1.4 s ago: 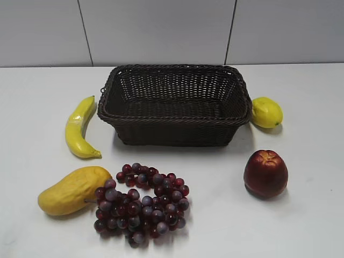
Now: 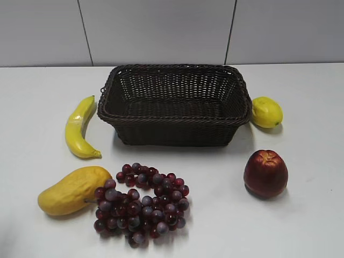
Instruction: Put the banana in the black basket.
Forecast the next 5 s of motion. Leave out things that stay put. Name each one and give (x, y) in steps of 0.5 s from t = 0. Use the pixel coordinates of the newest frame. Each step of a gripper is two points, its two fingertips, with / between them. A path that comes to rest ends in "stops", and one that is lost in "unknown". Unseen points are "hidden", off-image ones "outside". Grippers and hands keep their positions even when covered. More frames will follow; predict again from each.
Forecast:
yellow banana: (80, 128) (80, 128) (77, 126) (73, 122) (68, 118) (46, 65) (80, 5) (166, 42) (175, 68) (181, 93) (181, 103)
robot's left gripper: outside outside (49, 110)/(77, 108) (65, 127)/(92, 126) (73, 131)/(92, 130) (43, 70)/(64, 73) outside (173, 20)/(175, 43) (181, 64)/(182, 83) (180, 57)/(184, 87) (99, 32)/(121, 52)

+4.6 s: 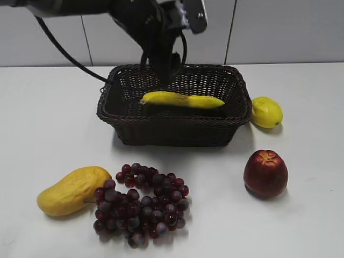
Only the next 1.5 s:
robot's left gripper: (177, 43)/(184, 74) (57, 51)/(82, 65) outside/(21, 65) outside

